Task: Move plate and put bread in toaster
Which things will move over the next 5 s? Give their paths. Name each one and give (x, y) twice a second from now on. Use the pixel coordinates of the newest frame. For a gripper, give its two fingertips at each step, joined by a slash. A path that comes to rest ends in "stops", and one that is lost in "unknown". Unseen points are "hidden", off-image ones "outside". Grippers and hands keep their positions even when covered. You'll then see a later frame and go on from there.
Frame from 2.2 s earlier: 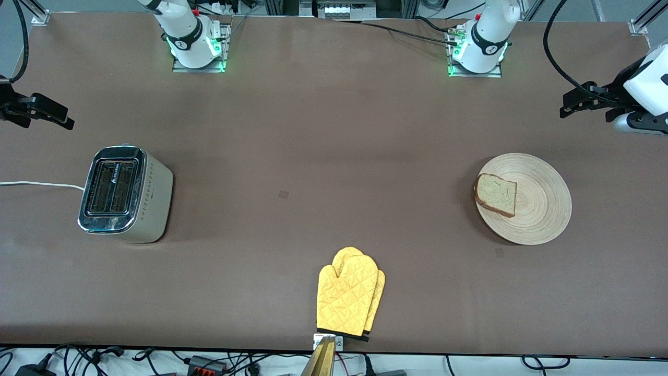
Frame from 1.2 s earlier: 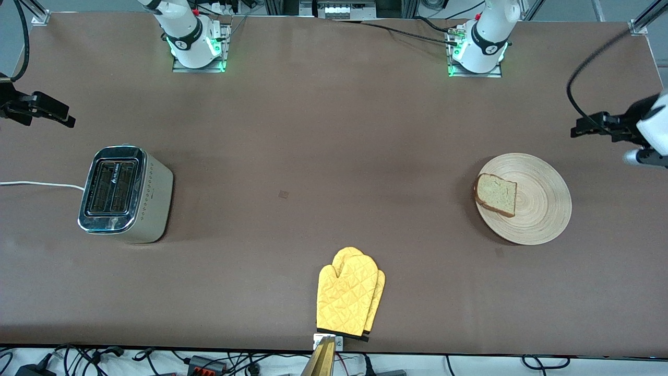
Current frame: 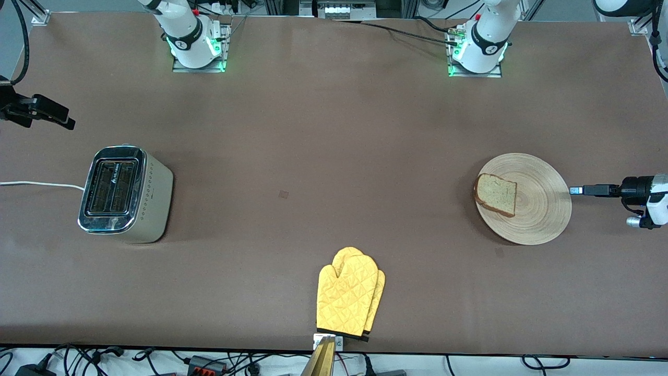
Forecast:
round wooden plate: (523, 198) (523, 198) (523, 199) (518, 200) (503, 203) (471, 202) (433, 200) (393, 208) (355, 216) (320, 209) (311, 202)
slice of bread: (496, 194) (496, 194) (496, 194) (489, 196) (473, 203) (441, 200) (405, 195) (364, 204) (325, 214) (293, 208) (286, 202)
robot's left gripper: (570, 191)/(585, 192) (562, 189)/(575, 191) (552, 189)/(562, 190) (551, 189)/(554, 189) (539, 186)/(539, 186) (506, 188)/(507, 188) (471, 188)/(471, 189) (437, 196)/(438, 197) (390, 200)/(392, 200) (357, 190)/(359, 191) (347, 183)/(350, 184)
robot's right gripper: (32, 124)/(72, 126) (32, 124)/(72, 126) (33, 124)/(72, 126) (33, 125)/(73, 127) (33, 125)/(72, 127) (28, 124)/(69, 127) (49, 131)/(89, 133) (77, 146)/(115, 145) (83, 146)/(121, 144) (99, 151)/(136, 148) (117, 159)/(153, 156)

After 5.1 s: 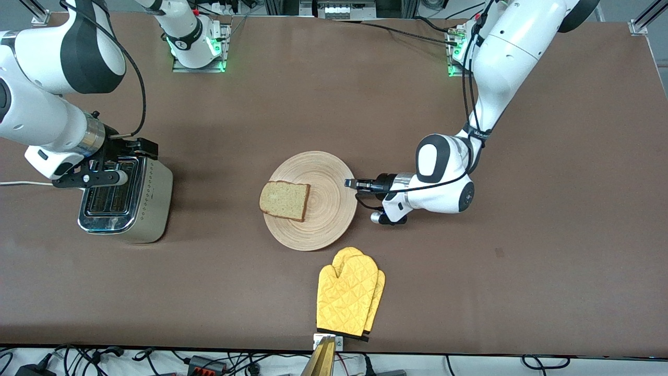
robot's left gripper: (345, 183)/(348, 183) (342, 181)/(344, 181) (338, 179)/(344, 179) (349, 183)/(358, 183) (386, 192)/(396, 192) (440, 200)/(452, 202) (488, 198)/(504, 202) (522, 181)/(555, 188) (551, 166)/(589, 172) (573, 143)/(616, 149) (569, 127)/(612, 133)
robot's right gripper: (118, 159)/(154, 157) (144, 166)/(179, 166) (154, 168)/(189, 167) (158, 169)/(192, 168) (176, 175)/(209, 173) (207, 182)/(237, 181) (249, 185)/(274, 190) (270, 184)/(290, 190) (268, 185)/(288, 191) stops

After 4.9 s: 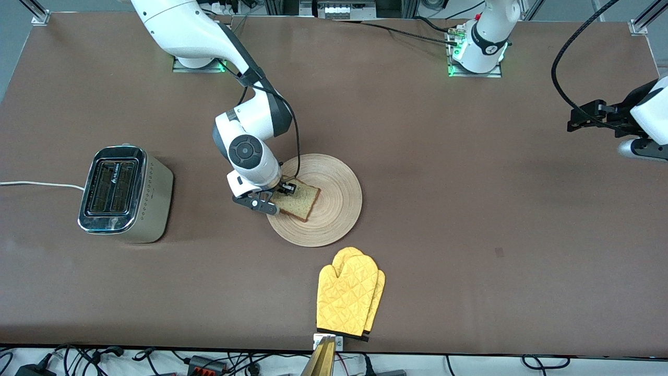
slice of bread: (293, 197) (294, 198) (299, 200) (301, 201) (303, 202) (290, 198) (232, 179) (174, 175) (115, 171) (107, 183) hidden
robot's left gripper: (570, 128)/(613, 133) (558, 117)/(602, 122) (554, 119)/(597, 123) (552, 113)/(594, 117) stops
robot's right gripper: (268, 187)/(286, 193) (269, 189)/(286, 195) (274, 191)/(282, 194) (278, 191)/(279, 192) (280, 192)/(280, 193) (273, 189)/(274, 189) (213, 168)/(214, 168) (113, 155)/(114, 155) (66, 156)/(66, 156) (71, 177)/(72, 177) (78, 180)/(79, 180)

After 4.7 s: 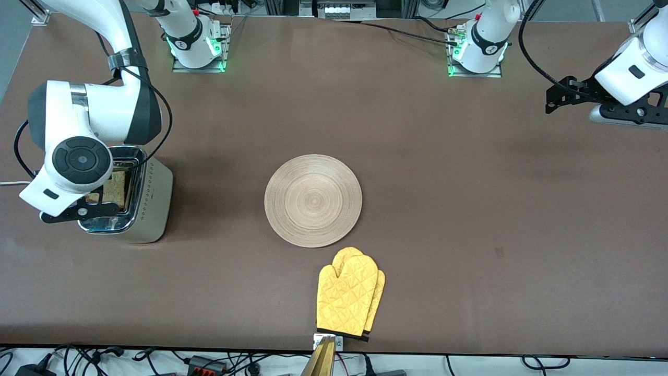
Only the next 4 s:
robot's right gripper: (73, 179)/(74, 178) (82, 180)/(82, 180) (94, 181)/(106, 181) (84, 174)/(126, 178) (65, 159)/(107, 165) (34, 159)/(75, 167) (24, 158)/(63, 164) (27, 141)/(68, 146) (36, 123)/(76, 127)

